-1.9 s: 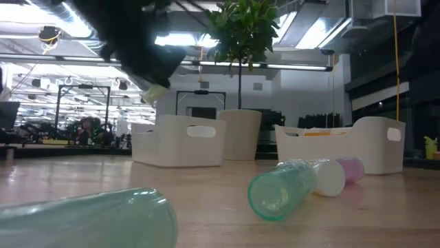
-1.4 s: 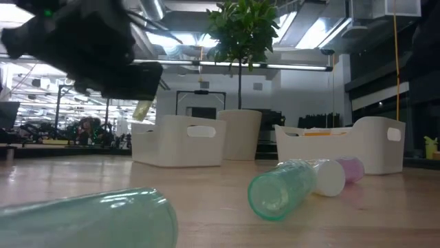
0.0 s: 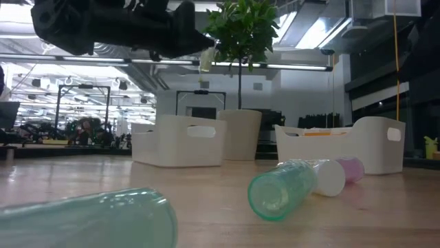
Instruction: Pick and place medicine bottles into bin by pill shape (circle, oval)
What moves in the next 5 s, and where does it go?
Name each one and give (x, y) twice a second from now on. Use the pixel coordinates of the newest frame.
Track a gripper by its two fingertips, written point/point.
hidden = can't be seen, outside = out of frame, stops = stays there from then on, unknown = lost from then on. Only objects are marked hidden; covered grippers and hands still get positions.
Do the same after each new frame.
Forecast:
yellow medicine bottle: (207, 58) (166, 89) (164, 103) hidden hidden hidden hidden hidden hidden hidden hidden
robot's left gripper: (208, 46)/(212, 44) (170, 76)/(173, 74) (167, 100)/(170, 99) (166, 116)/(168, 115) (163, 119)/(165, 118) (163, 119)/(165, 119) (162, 122)/(164, 122) (160, 126)/(163, 126) (164, 115)/(167, 113) (191, 49)/(190, 40) (250, 61)/(257, 52)

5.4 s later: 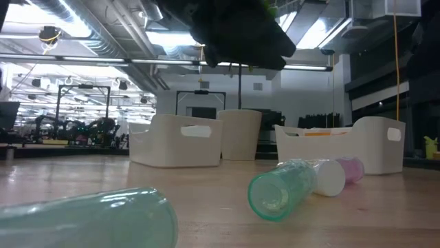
pink medicine bottle: (346, 169) (346, 169) (346, 169) (332, 169) (279, 166) (282, 165) (262, 164) (242, 163) (228, 162) (225, 162) (218, 162)
robot's left gripper: (283, 65)/(292, 54) (261, 35)/(264, 25) (183, 33)/(180, 29) (167, 39)/(164, 38) (168, 40)/(165, 39) (167, 32)/(166, 31) (138, 19)/(141, 19) (138, 21)/(141, 21) (138, 22)/(141, 21) (137, 25)/(140, 23) (134, 40)/(136, 40)
robot's right gripper: (439, 35)/(413, 73) (435, 94)/(415, 119) (377, 141)/(380, 153) (319, 170)/(333, 180) (241, 133)/(261, 143) (271, 78)/(286, 95) (313, 169)/(329, 169) (231, 156)/(254, 159) (237, 159)/(256, 163) (237, 152)/(255, 152) (221, 147)/(235, 156)

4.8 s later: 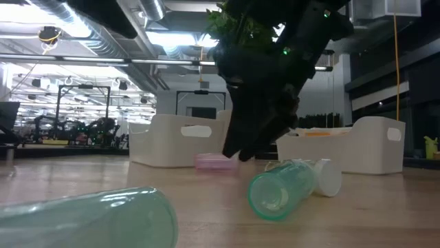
robot's left gripper: (134, 36)/(137, 36) (134, 44)/(136, 43) (201, 61)/(200, 56) (222, 83)/(219, 82) (249, 84)/(248, 79) (238, 127)/(231, 128) (239, 156)/(231, 163) (237, 170)/(228, 177) (236, 161)/(225, 167) (223, 159)/(206, 166) (221, 161)/(200, 169)
robot's right gripper: (227, 153)/(242, 157) (252, 139)/(265, 155) outside/(340, 21) outside outside/(404, 12) outside/(430, 6) stops

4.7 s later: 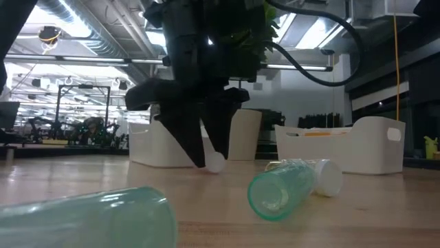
pink medicine bottle: (212, 162) (212, 162) (211, 162) (224, 162) (246, 163) (250, 163) (250, 163) (250, 163) (249, 163) (233, 65) (208, 17)
robot's left gripper: (222, 159)/(203, 167) (222, 161)/(203, 169) (222, 161)/(208, 167) (243, 138)/(234, 143) (254, 84)/(249, 83) (258, 122)/(249, 126) (271, 128)/(258, 134) (269, 163)/(255, 172) (263, 167)/(254, 174) (278, 93)/(275, 93) outside

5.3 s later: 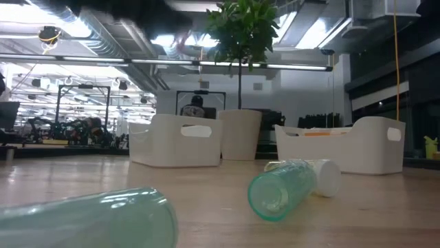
pink medicine bottle: (183, 33) (150, 83) (141, 92) (147, 98) (146, 111) (147, 118) (149, 122) (150, 126) (149, 126) (148, 126) hidden
robot's left gripper: (193, 22)/(194, 18) (157, 72)/(159, 69) (147, 81)/(149, 78) (156, 88)/(159, 85) (153, 99)/(157, 97) (152, 108)/(157, 106) (159, 114)/(163, 112) stops

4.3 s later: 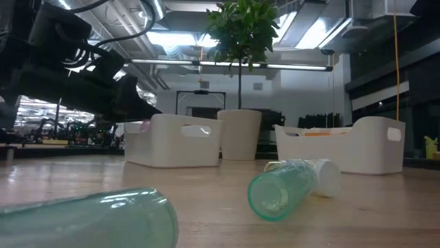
green medicine bottle: (76, 226) (76, 226) (76, 226) (76, 226) (76, 226) (76, 226) (71, 226) (67, 226) (63, 226) hidden hidden
robot's left gripper: (157, 116)/(161, 115) (156, 116)/(162, 115) (160, 103)/(166, 100) (213, 28)/(212, 15) outside outside (193, 29)/outside (152, 149)/(6, 172) (104, 234)/outside outside outside
robot's right gripper: outside/(426, 7) outside/(426, 6) outside/(426, 6) outside/(426, 7) outside/(426, 7) outside/(434, 7) outside outside outside outside outside

